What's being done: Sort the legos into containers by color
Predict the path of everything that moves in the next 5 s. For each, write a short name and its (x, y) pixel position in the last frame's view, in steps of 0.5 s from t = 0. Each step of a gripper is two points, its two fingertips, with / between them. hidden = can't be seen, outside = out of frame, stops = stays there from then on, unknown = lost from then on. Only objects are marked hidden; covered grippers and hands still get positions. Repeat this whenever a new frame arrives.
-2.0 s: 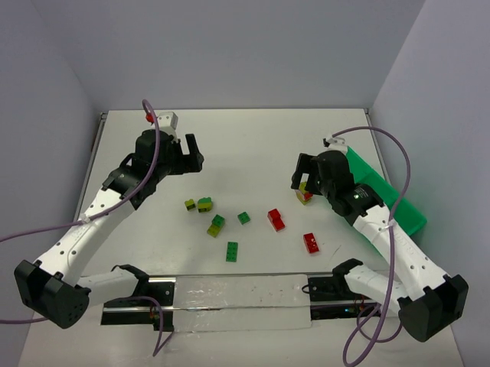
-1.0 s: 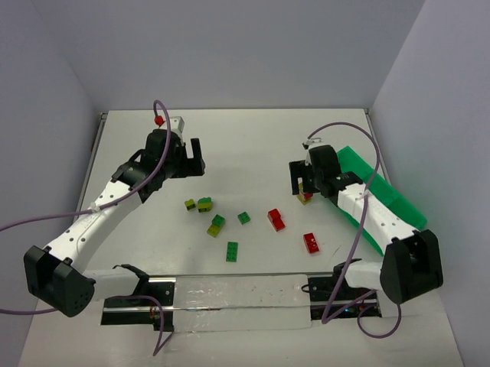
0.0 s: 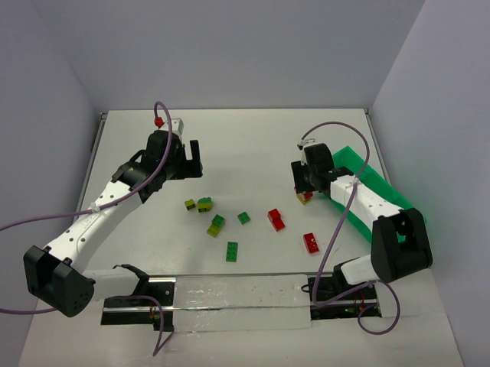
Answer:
red oval flower brick: (305, 193) (299, 187) (292, 175) (292, 174) hidden (294, 174) (290, 170) (278, 168) (261, 177) (256, 180) (255, 183)
lime square brick: (304, 199) (302, 195) hidden hidden hidden (294, 179) (290, 175) (281, 173) (269, 181) (264, 184) (264, 186)
lime square brick: hidden (296, 180) (289, 170) (290, 169) hidden hidden (287, 164) (273, 162) (253, 170) (246, 173) (246, 175)
robot's left gripper: (174, 167)/(201, 166) (174, 168)/(201, 167) (175, 168)/(201, 167) (175, 169)/(202, 168) (174, 170)/(201, 170) (174, 172)/(201, 172) (174, 173)/(202, 172) (202, 161)/(224, 163) (226, 164)/(231, 169) (242, 173)/(244, 179) (251, 181)/(252, 185)
robot's right gripper: (298, 187)/(311, 184) (298, 188)/(310, 185) (297, 189)/(312, 186) (291, 185)/(308, 182) (288, 180)/(304, 177) (290, 175)/(302, 173) (292, 175)/(300, 174) (277, 163)/(285, 161) (266, 182)/(269, 179) (262, 182)/(263, 179) (262, 185)/(262, 181)

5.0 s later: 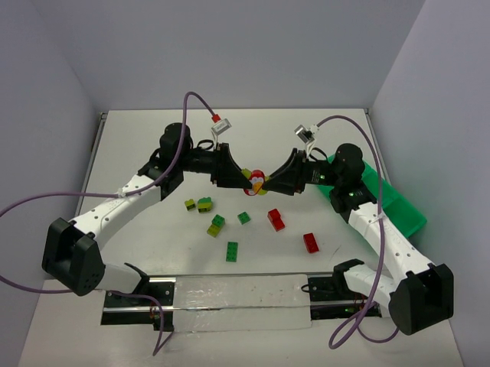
red oval flower brick: (255, 183) (239, 167) (232, 160) (232, 157) (235, 154) (239, 157) (240, 162) (241, 165) (241, 167) (243, 170) (243, 171)
lime square brick: (264, 186) (272, 186) (315, 171) hidden (331, 176) (330, 180) hidden hidden hidden hidden hidden
lime square brick: (246, 175) (229, 161) (223, 156) (224, 153) (227, 149) (229, 152) (231, 156) (233, 158) (233, 161) (234, 164) (234, 166)
robot's left gripper: (251, 181)/(252, 185) (240, 170)/(242, 172) (226, 160)/(230, 161) (228, 157)/(232, 157) (229, 154)/(234, 154) (234, 157)/(237, 158) (237, 162)/(239, 164) (239, 163)/(241, 165) (233, 160)/(240, 167) (226, 156)/(232, 163) (233, 161)/(236, 166)
robot's right gripper: (262, 185)/(262, 181) (268, 186)/(270, 183) (317, 164)/(325, 166) (335, 166)/(343, 170) (333, 149)/(347, 155) (264, 164)/(271, 159) (250, 159)/(252, 154) (242, 162)/(243, 159) (243, 164)/(243, 162) (244, 168)/(245, 164) (245, 169)/(245, 166)

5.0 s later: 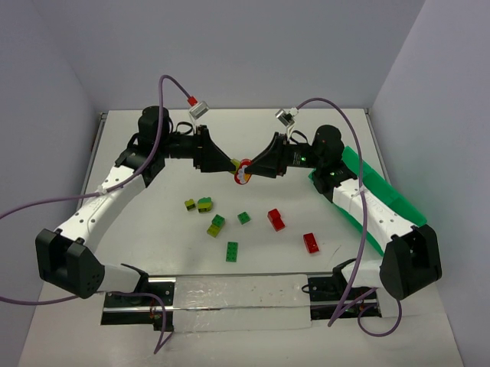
red oval flower brick: (243, 171) (244, 173) (284, 167) (346, 172) hidden (365, 193) hidden hidden hidden (365, 193) (365, 193)
lime square brick: (234, 166) (234, 167) (223, 157) (229, 162) (227, 167) (229, 168) (243, 169) (261, 171) stops
robot's left gripper: (232, 161)/(236, 166) (235, 164)/(236, 166) (222, 153)/(224, 153) (228, 159)/(232, 160) (226, 165)/(231, 166) (225, 166)/(229, 166) (253, 169)/(257, 170) (262, 168)/(264, 168) stops
robot's right gripper: (245, 169)/(245, 166) (246, 170)/(247, 167) (285, 164)/(290, 162) (346, 168)/(356, 171) (369, 183)/(377, 190) (364, 178)/(380, 191) (317, 168)/(332, 172) (271, 182)/(281, 172) (271, 181)/(283, 165) (257, 182)/(268, 165) (256, 174)/(263, 164)

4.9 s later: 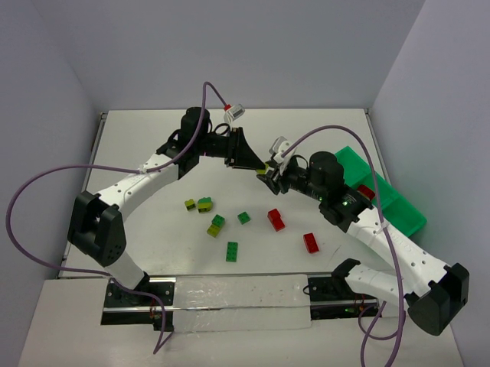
lime square brick: (262, 168) (261, 168) (301, 161) hidden hidden (345, 172) stops
robot's left gripper: (263, 167)/(265, 166) (261, 167)/(264, 165) (232, 156)/(245, 152) (205, 155)/(222, 148) (203, 157)/(220, 151) (198, 158)/(217, 152) (194, 158)/(214, 151) stops
robot's right gripper: (256, 175)/(264, 163) (256, 174)/(262, 165) (279, 169)/(287, 163) (337, 166)/(345, 171) (336, 158)/(354, 169) (302, 154)/(322, 158) (274, 205)/(294, 204) (295, 226)/(317, 235) (295, 237)/(316, 248) (303, 240)/(310, 243) (340, 199)/(346, 205)

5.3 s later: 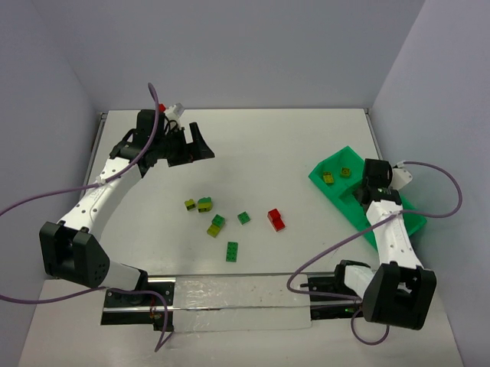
long red brick: (276, 222) (276, 222) (276, 222) (276, 222) (276, 222) (273, 214) (266, 184) (260, 177) (256, 179) (253, 179) (251, 177)
small red square brick: (274, 215) (274, 215) (274, 215) hidden hidden (270, 203) (271, 176) (266, 169) (262, 170) (276, 166) (296, 158)
robot's left gripper: (193, 159)/(214, 154) (193, 159)/(213, 155) (189, 159)/(211, 154) (189, 159)/(211, 154) (189, 159)/(211, 154) (189, 159)/(211, 154) (216, 169)/(227, 165) (239, 174)/(244, 173) (252, 173)/(254, 173) (253, 174)/(254, 174) (248, 168)/(251, 168)
robot's right gripper: (362, 195)/(369, 203) (350, 177)/(366, 191) (269, 205)/(289, 202) (267, 217)/(284, 211) (271, 217)/(281, 213) (271, 213)/(279, 210) (270, 169)/(276, 169) (264, 168)/(266, 168) (258, 172)/(260, 172) (263, 169)/(266, 169) (329, 170)/(336, 175)

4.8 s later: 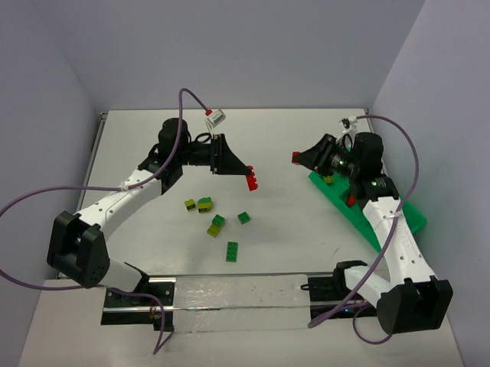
long red brick: (251, 178) (252, 175) (252, 173) (251, 170) (252, 169) (254, 170) (254, 172) (264, 174) (345, 168) (357, 186) (359, 197)
small red square brick: (296, 158) hidden hidden hidden hidden hidden hidden hidden (358, 207) stops
robot's left gripper: (249, 171)/(251, 171) (248, 166)/(252, 165) (249, 167)/(253, 167) (248, 164)/(252, 164) (248, 163)/(252, 163) (252, 163)/(255, 163) (253, 163)/(256, 164) (245, 161)/(257, 164) (220, 145)/(236, 146) (219, 150)/(235, 151) (212, 157)/(230, 157)
robot's right gripper: (294, 158)/(299, 160) (356, 186)/(363, 192) (364, 183)/(378, 199) (355, 163)/(369, 177) (272, 181)/(283, 176) (257, 182)/(262, 176) (253, 177)/(254, 175) (253, 181)/(255, 179) (333, 171)/(340, 175) (366, 191)/(372, 199) (369, 188)/(381, 205)

